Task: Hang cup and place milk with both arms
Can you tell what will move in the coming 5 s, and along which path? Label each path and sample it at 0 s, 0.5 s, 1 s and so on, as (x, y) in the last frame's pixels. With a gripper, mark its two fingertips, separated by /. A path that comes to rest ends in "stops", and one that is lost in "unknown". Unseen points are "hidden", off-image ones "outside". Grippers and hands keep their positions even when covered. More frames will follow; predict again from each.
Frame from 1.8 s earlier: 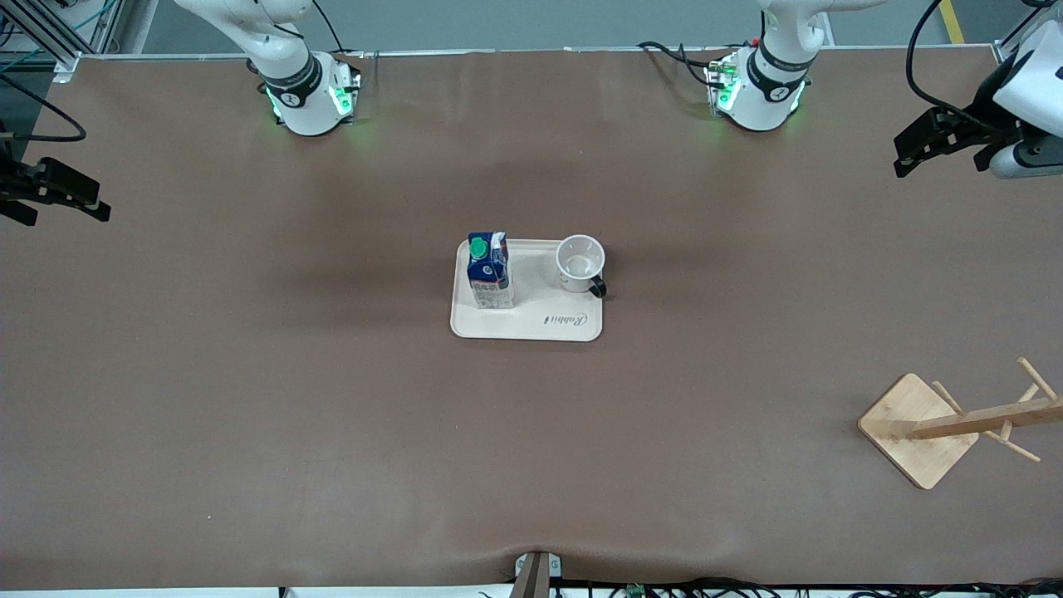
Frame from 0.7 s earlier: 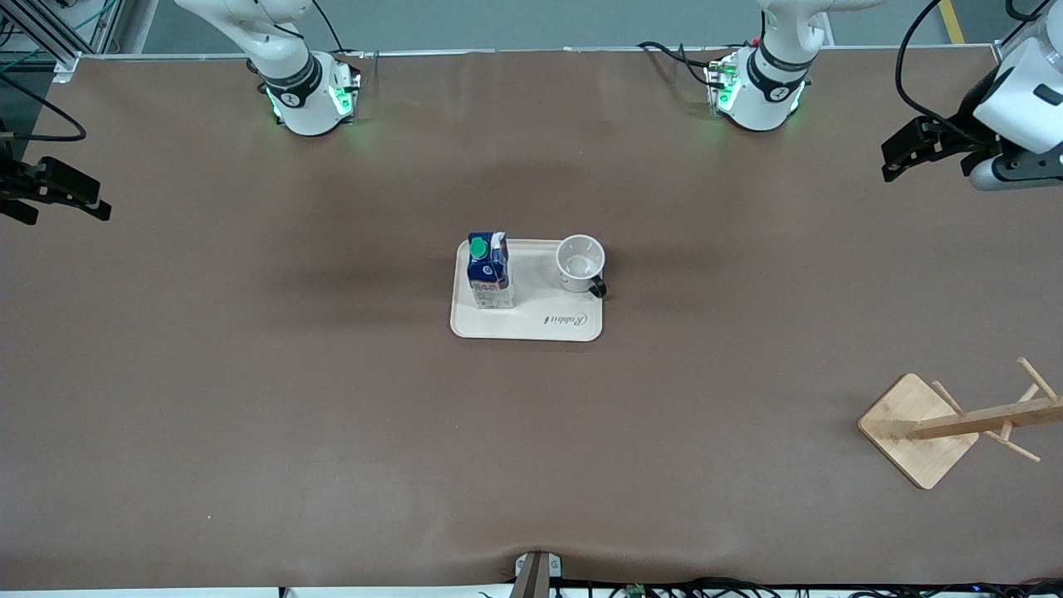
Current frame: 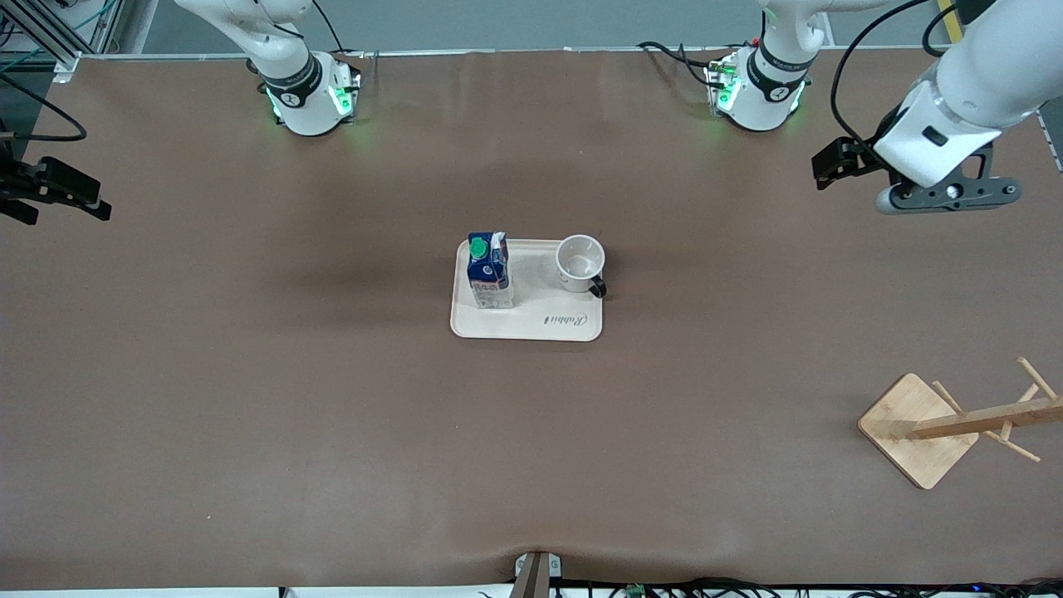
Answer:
white smiley mug: (580, 264) (580, 264) (580, 264) (580, 264) (580, 264) (580, 264) (580, 264) (580, 268) (581, 272) (611, 277) (649, 282)
robot's left gripper: (822, 183)/(888, 180) (763, 201)/(825, 193) (701, 217)/(757, 205) (652, 229)/(702, 214) (607, 240)/(652, 224) (592, 249)/(628, 235) (587, 257)/(616, 244) (589, 258)/(603, 251) (599, 262)/(601, 261) (619, 265)/(622, 263) (673, 271)/(676, 269)
robot's right gripper: (38, 218)/(106, 214) (47, 225)/(113, 221) (58, 238)/(122, 234) (74, 249)/(137, 244) (97, 258)/(155, 254) (115, 267)/(168, 263) (153, 248)/(206, 251) (200, 246)/(256, 248) (224, 258)/(278, 257) (339, 259)/(393, 252) (440, 247)/(492, 245)

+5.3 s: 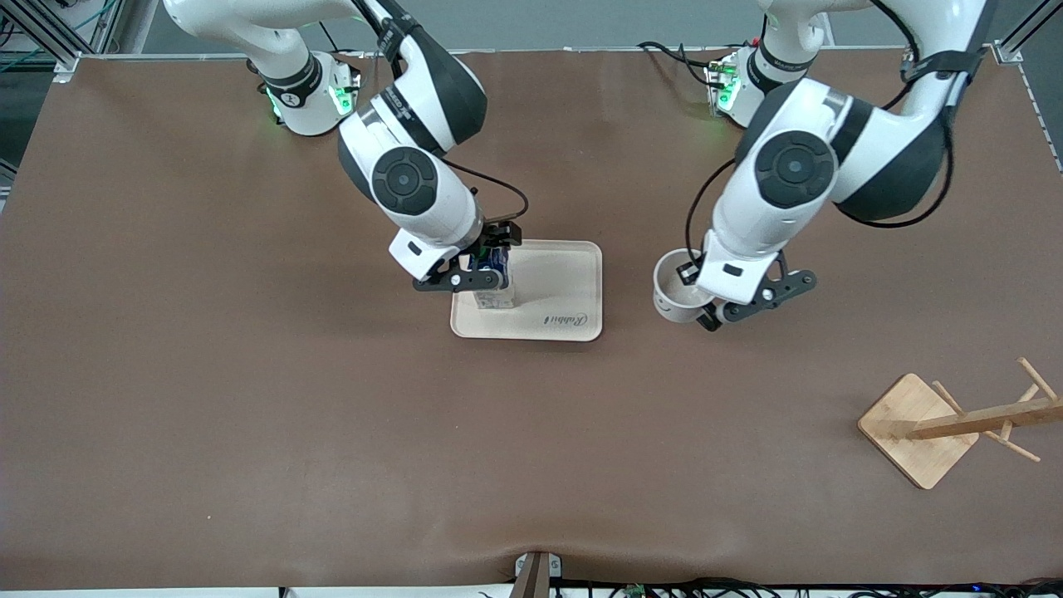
blue and white milk carton: (488, 271) (489, 272) (479, 278) (455, 289) (429, 299) (357, 301) (286, 302) (224, 303) stops
white smiley mug: (681, 287) (743, 287) (809, 286) (879, 284) (945, 283) (961, 297) (977, 312) (994, 325) (1004, 337) (997, 361) (994, 379)
robot's left gripper: (707, 276)/(710, 275) (775, 281)/(779, 280) (833, 282)/(837, 282) (923, 282)/(927, 282) (983, 284)/(987, 285) (1013, 308)/(1017, 309) (1015, 323)/(1019, 324) (1029, 330)/(1033, 331) (1040, 339)/(1043, 340) (1031, 346)/(1056, 352) (1016, 338)/outside
robot's right gripper: (457, 247)/(507, 244) (464, 250)/(513, 246) (470, 251)/(511, 248) (477, 257)/(504, 258) (402, 269)/(430, 273) (266, 288)/(295, 290) (194, 279)/(220, 286) (187, 285)/(212, 291) (186, 284)/(211, 287) (178, 279)/(222, 282) (176, 279)/(223, 282)

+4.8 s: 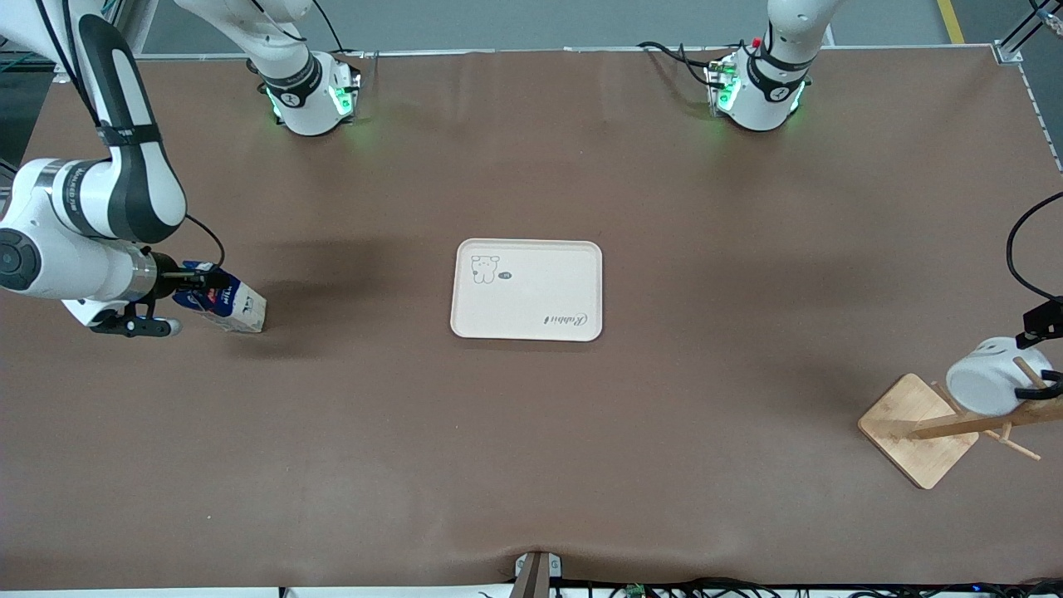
robot's left gripper: (1022, 344)/outside (1002, 319)/outside (988, 282)/(1061, 291) (947, 267)/(1020, 265) (964, 266)/(1040, 263) (939, 232)/(1018, 229) (924, 196)/(1000, 193) (904, 167)/(977, 166) (905, 163)/(978, 162) (895, 168)/(966, 169) (900, 168)/(971, 168)
robot's right gripper: (176, 279)/(223, 282) (159, 273)/(208, 276) (56, 308)/(122, 311) (48, 260)/(124, 257) (78, 234)/(144, 233) (85, 223)/(150, 220) (80, 212)/(150, 209) stops

